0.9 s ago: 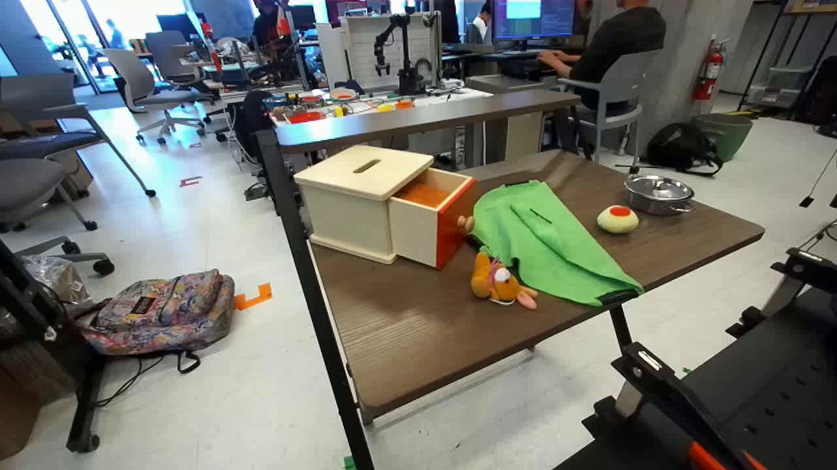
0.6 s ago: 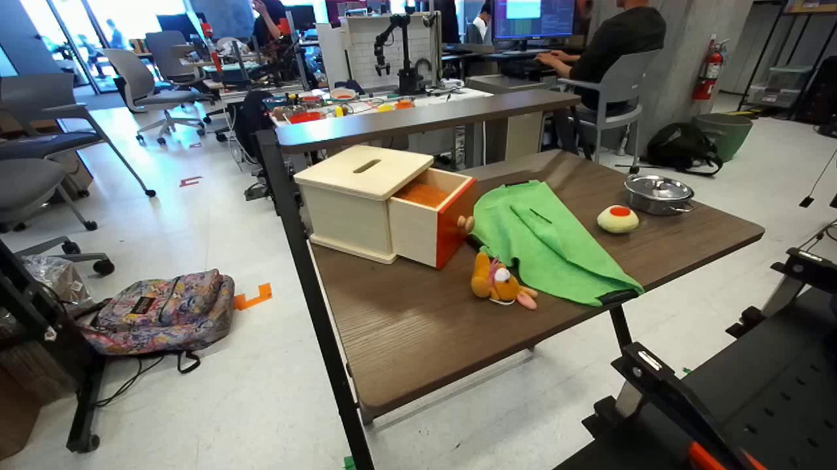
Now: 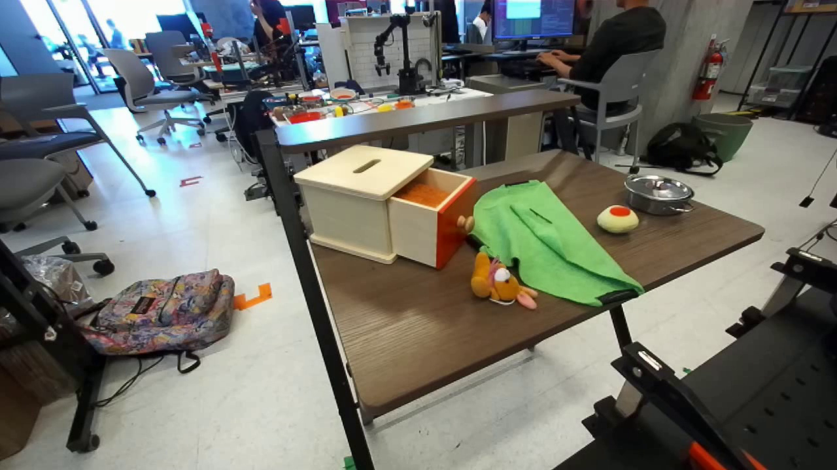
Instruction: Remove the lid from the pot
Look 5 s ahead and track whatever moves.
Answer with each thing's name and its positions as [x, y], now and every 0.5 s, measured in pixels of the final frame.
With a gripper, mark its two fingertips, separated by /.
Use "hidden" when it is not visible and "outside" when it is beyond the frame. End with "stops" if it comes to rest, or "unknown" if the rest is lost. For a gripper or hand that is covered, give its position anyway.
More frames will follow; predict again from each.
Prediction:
silver pot lid: [659, 187] [659, 187] [659, 187] [659, 187] [659, 187] [659, 187] [659, 187] [659, 187] [661, 186] [659, 169] [640, 141]
gripper: outside outside outside [731, 95]/[662, 106] [685, 135]/[624, 141] [690, 159]/[632, 165] [694, 175]/[637, 182] [679, 184]/[646, 188] [670, 182]/[658, 184] [669, 173]/[657, 175] [650, 134]/[639, 135]

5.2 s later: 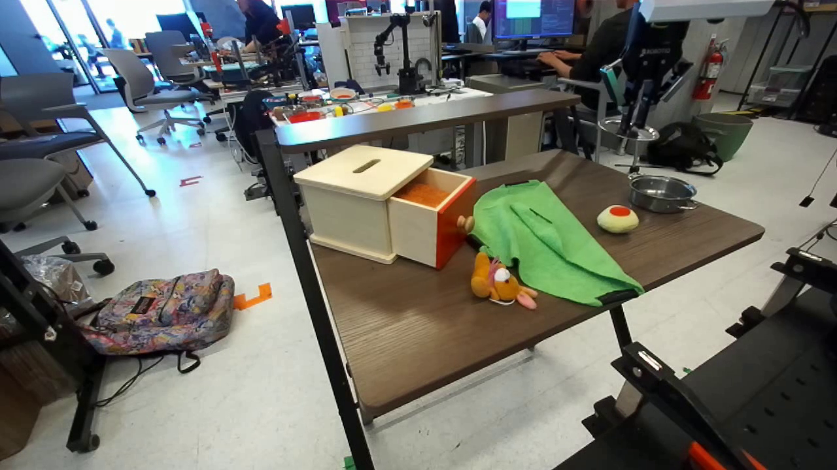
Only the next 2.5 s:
silver pot lid: [629, 129] [595, 141] [580, 172] [573, 183] stops
gripper: [638, 128]/[626, 128] [604, 138]/[593, 139] [585, 172]/[576, 173] [580, 181]/[570, 182] [595, 178]/[568, 181] [601, 148]/[554, 152]

